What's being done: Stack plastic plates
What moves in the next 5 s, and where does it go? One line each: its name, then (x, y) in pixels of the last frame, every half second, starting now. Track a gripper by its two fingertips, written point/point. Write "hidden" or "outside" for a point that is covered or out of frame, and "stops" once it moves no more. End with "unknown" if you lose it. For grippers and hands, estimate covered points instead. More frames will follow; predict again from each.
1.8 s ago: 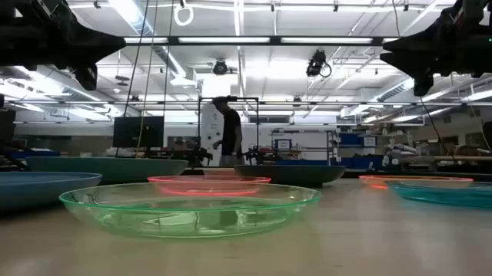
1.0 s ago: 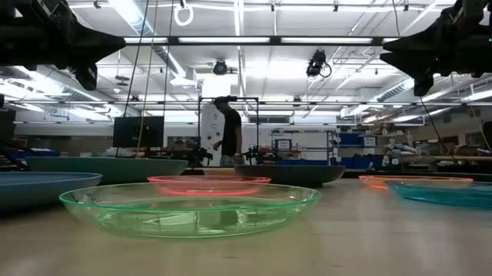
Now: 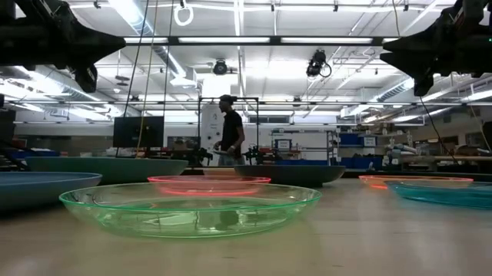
robot's left gripper: (125, 41)/(125, 41) (123, 20)/(123, 19) (138, 18)/(138, 17) (163, 42)/(164, 40) (158, 76)/(162, 70) (152, 98)/(155, 94) (144, 131)/(148, 129) (151, 131)/(154, 131) (136, 137)/(139, 139) (129, 161)/(131, 166) (114, 175)/(115, 177)
robot's right gripper: (383, 49)/(380, 58) (385, 38)/(381, 48) (378, 39)/(376, 49) (360, 59)/(359, 66) (339, 71)/(339, 77) (331, 82)/(330, 87) (329, 96)/(328, 100) (319, 106)/(320, 109) stops

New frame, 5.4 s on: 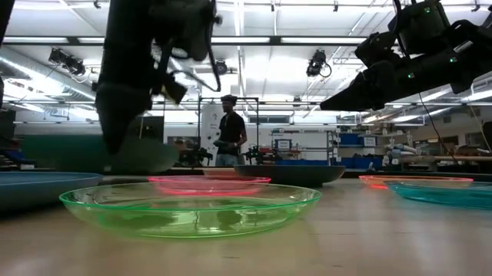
opaque green plate: (99, 155) (69, 129) (39, 104) (28, 117) (30, 156) (26, 158) (26, 161) stops
robot's left gripper: (113, 151)/(113, 151) (99, 56)/(98, 56) outside outside outside outside (165, 121)/(158, 124) (239, 145)/(237, 150) (280, 154)/(278, 158) (284, 167)/(281, 173) (280, 170)/(280, 171)
robot's right gripper: (320, 106)/(320, 107) (320, 107)/(320, 109) (319, 105)/(320, 106) (317, 101)/(318, 102) (317, 99)/(317, 100) (318, 98)/(317, 100) (323, 107)/(322, 108) (339, 110)/(338, 111) (354, 113)/(353, 114) (359, 112)/(357, 113) (359, 112)/(357, 113)

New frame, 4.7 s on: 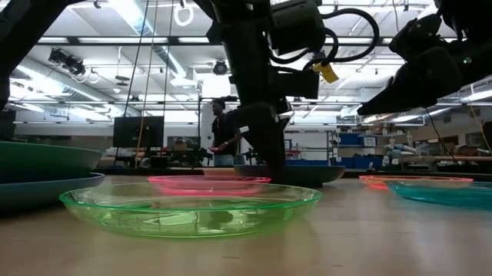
dark gray plate: (290, 175) (289, 173) (257, 133) (188, 114) (79, 87) (15, 81) (13, 108) (12, 131) (12, 141) hidden hidden
robot's left gripper: (283, 168)/(281, 172) (280, 165)/(280, 165) (252, 120)/(252, 120) (201, 95)/(201, 95) (66, 41)/(66, 41) outside outside outside (18, 80)/(12, 76) (125, 102)/(123, 102) (169, 108)/(163, 109)
robot's right gripper: (359, 112)/(357, 113) (358, 111)/(357, 113) (347, 84)/(346, 85) (334, 68)/(334, 69) (325, 73)/(326, 75) (325, 73)/(326, 75) (325, 74)/(326, 75) (325, 72)/(325, 75) (325, 74)/(326, 76) (330, 83)/(329, 85) (343, 95)/(340, 99)

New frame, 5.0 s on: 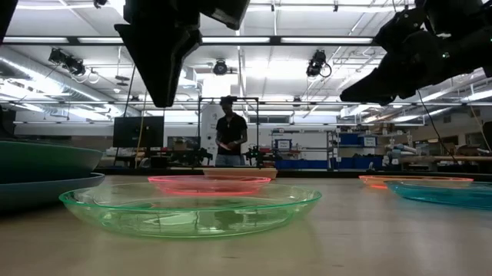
opaque peach plate: (240, 174) (240, 174) (240, 174) (240, 174) (240, 174) (240, 174) (240, 174) (230, 174) (228, 169) (221, 147) (189, 117)
robot's left gripper: (169, 108)/(163, 109) (213, 121)/(210, 123) (248, 131)/(246, 133) (264, 134)/(265, 135) (255, 162)/(256, 163) (251, 166)/(252, 166) (241, 174)/(242, 174) (234, 174)/(234, 174) (229, 167)/(230, 167) (229, 142)/(229, 142) (212, 104)/(212, 104)
robot's right gripper: (343, 95)/(340, 99) (367, 90)/(361, 95) (377, 83)/(371, 89) (381, 82)/(374, 88) stops

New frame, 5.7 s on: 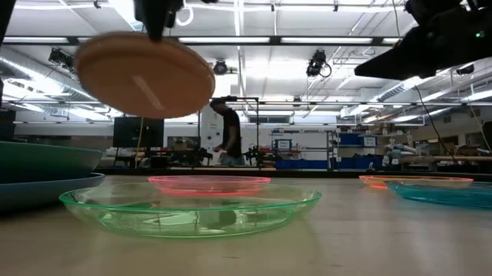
opaque green plate: (26, 162) (26, 162) (26, 162) (26, 162) (26, 162) (26, 162) (26, 162) (26, 162) (26, 162) (26, 162) (15, 167)
opaque peach plate: (145, 75) (58, 49) (17, 83) (14, 119) hidden hidden hidden hidden hidden hidden (12, 150)
robot's left gripper: (158, 42)/(158, 42) (70, 6)/(70, 6) outside outside outside outside (98, 120)/(94, 117) (148, 148)/(140, 154) (169, 169)/(159, 180) (177, 171)/(167, 183) (171, 181)/(160, 194)
robot's right gripper: (355, 72)/(353, 74) (332, 67)/(334, 67) (324, 62)/(325, 63) (323, 61)/(323, 63) (323, 61)/(323, 63) (323, 61)/(323, 62) (323, 61)/(323, 63) (323, 68)/(324, 70) stops

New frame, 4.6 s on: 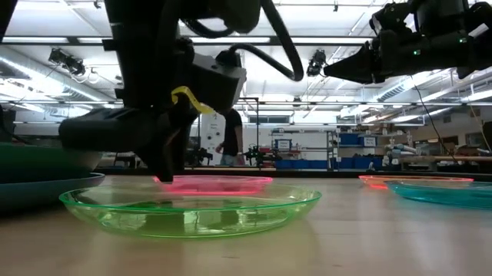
opaque green plate: (26, 162) (15, 166) (14, 163) stops
transparent pink plate: (213, 185) (214, 185) (218, 185) (203, 152) (188, 120) (106, 92) (33, 76) (3, 101) (2, 117) hidden hidden
robot's left gripper: (178, 173)/(167, 186) (172, 181)/(161, 194) (179, 189)/(176, 193) (173, 186)/(173, 187) (171, 113)/(171, 113) (107, 19)/(108, 18) outside outside outside (58, 73)/(37, 50) (100, 168)/(63, 176)

